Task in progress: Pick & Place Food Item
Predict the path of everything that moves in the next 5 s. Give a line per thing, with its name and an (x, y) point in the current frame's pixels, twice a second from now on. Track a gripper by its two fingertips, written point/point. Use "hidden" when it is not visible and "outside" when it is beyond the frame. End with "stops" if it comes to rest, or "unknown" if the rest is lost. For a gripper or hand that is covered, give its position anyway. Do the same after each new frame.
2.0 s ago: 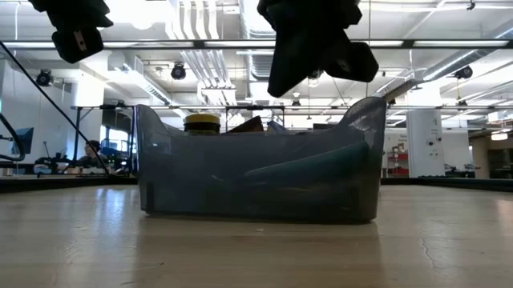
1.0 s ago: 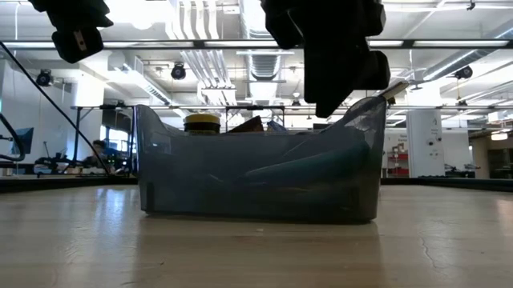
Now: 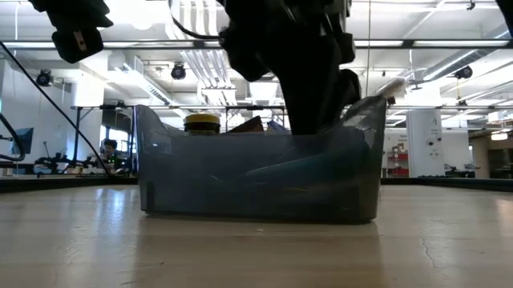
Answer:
translucent gray plastic bin: (260, 167) (262, 167) (249, 167) (234, 168) (238, 167) (240, 167) (230, 168) stops
metal utensil: (332, 129) (315, 125) (266, 114) (261, 164) (263, 178) (263, 180) (258, 183) stops
robot's left gripper: (111, 25)/(108, 14) (111, 25)/(108, 14) (111, 25)/(108, 14) (111, 25)/(108, 14) (111, 25)/(108, 14) (111, 25)/(108, 14) (111, 25)/(108, 14) (111, 25)/(108, 14) (111, 25)/(108, 15) (111, 26)/(107, 15) outside
robot's right gripper: (304, 148)/(314, 155) (303, 147)/(304, 148) (253, 120)/(254, 121) (251, 161)/(253, 161) (260, 177)/(265, 178) (262, 183)/(271, 183) (246, 166)/(282, 173) (255, 31)/(287, 59) (333, 52)/(365, 58) (330, 61)/(358, 65) (323, 79)/(351, 81)

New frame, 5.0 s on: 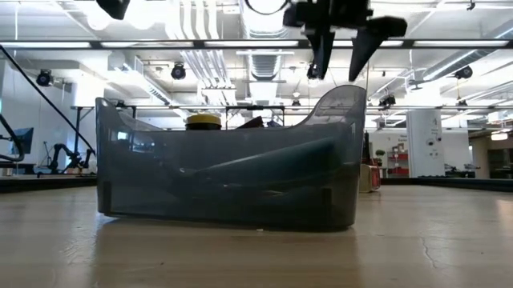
robot's left gripper: outside outside (116, 4)/outside stops
robot's right gripper: (323, 79)/(351, 81) (336, 117)/(366, 115) (332, 110)/(362, 110) (321, 103)/(350, 107) (330, 131)/(359, 134) (338, 155)/(375, 158) (342, 168)/(379, 173) (336, 163)/(371, 169) (338, 165)/(374, 171) (343, 178)/(383, 186) (344, 180)/(382, 187)

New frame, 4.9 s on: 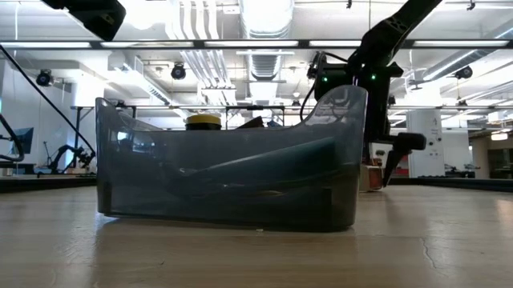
red rectangular food can: (362, 178) (361, 176) (351, 140) (341, 104) (331, 68) (320, 60) (310, 53) (305, 45) (303, 40) (302, 39) (291, 41)
robot's left gripper: (115, 7)/outside (115, 7)/outside (115, 7)/outside (115, 7)/outside (115, 7)/outside (115, 7)/outside (117, 7)/(108, 1) outside outside (222, 0)/outside outside
robot's right gripper: (343, 180)/(383, 187) (345, 181)/(376, 186) (335, 165)/(365, 172) (314, 92)/(332, 113) (320, 59)/(323, 84) (308, 24)/(306, 61) (307, 22)/(304, 54) (303, 15)/(300, 48) (303, 10)/(298, 43) stops

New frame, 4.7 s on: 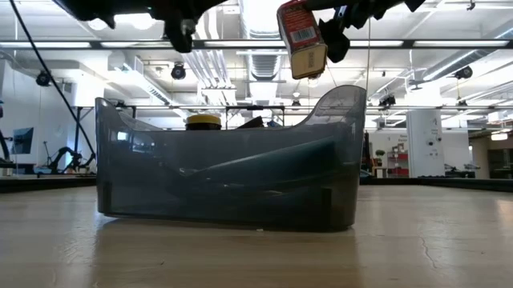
red rectangular food can: (302, 39) (284, 43) (265, 47) (256, 53) (253, 61) (250, 69) (248, 69) (248, 66) (248, 65) (246, 63) (248, 52)
robot's left gripper: outside outside outside (215, 38)/(230, 16) (226, 56)/(252, 30) (230, 70)/(258, 45) (230, 69)/(255, 49) (230, 66)/(251, 49) (232, 67)/(250, 47) (230, 59)/(245, 35) (231, 54)/(244, 30)
robot's right gripper: (304, 10)/(297, 42) (285, 17)/(280, 47) (262, 16)/(259, 43) (258, 27)/(258, 53) (249, 53)/(251, 76) (246, 47)/(248, 70) (243, 39)/(245, 65) (241, 30)/(243, 59) (239, 20)/(244, 61) (263, 1)/(265, 40) outside/(313, 30)

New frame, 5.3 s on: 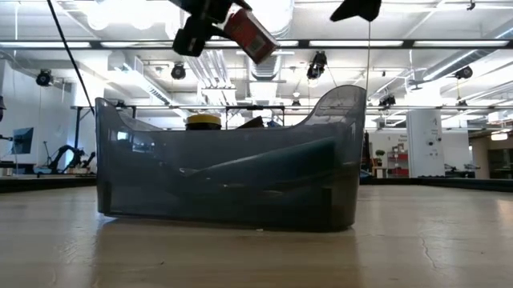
red rectangular food can: (251, 37) (267, 51) (275, 75) (269, 93) (251, 102) (235, 107) (220, 113) (221, 118) (215, 134) (217, 134) hidden
dark brown food package: (250, 144) (250, 144) (250, 144) (250, 144) (251, 143) (252, 141) (254, 139) (256, 138) (259, 138) (261, 139) (256, 140)
robot's left gripper: (237, 37)/(248, 13) (249, 50)/(260, 27) (258, 69)/(269, 50) (266, 88)/(274, 72) (220, 90)/(225, 79) (211, 86)/(213, 77) (200, 110)/(195, 104) (214, 115)/(207, 109) (207, 131)/(200, 127) (205, 132)/(203, 125) (194, 136)/(194, 128)
robot's right gripper: outside/(331, 20) outside/(359, 10) outside/(378, 9) outside/(378, 12) outside/(379, 12) outside/(379, 12) outside/(382, 24) (387, 2)/(389, 40) outside/(387, 37) outside/(385, 35) outside/(385, 35)

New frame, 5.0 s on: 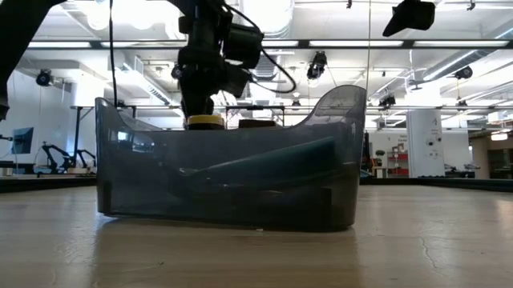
dark brown food package: (256, 140) (248, 140) stops
robot's left gripper: (194, 136)/(194, 128) (185, 143)/(186, 135) (188, 145)/(190, 135) (186, 143)/(188, 133) (192, 84)/(194, 76) outside outside (156, 12)/(155, 11) (128, 43)/(128, 41) (106, 42)/(105, 40) (112, 63)/(112, 62)
robot's right gripper: outside/(385, 35) outside/(386, 35) outside/(386, 35) outside/(386, 35) outside/(370, 28) outside outside outside/(389, 7) outside/(398, 11) outside/(401, 17) outside/(405, 31)

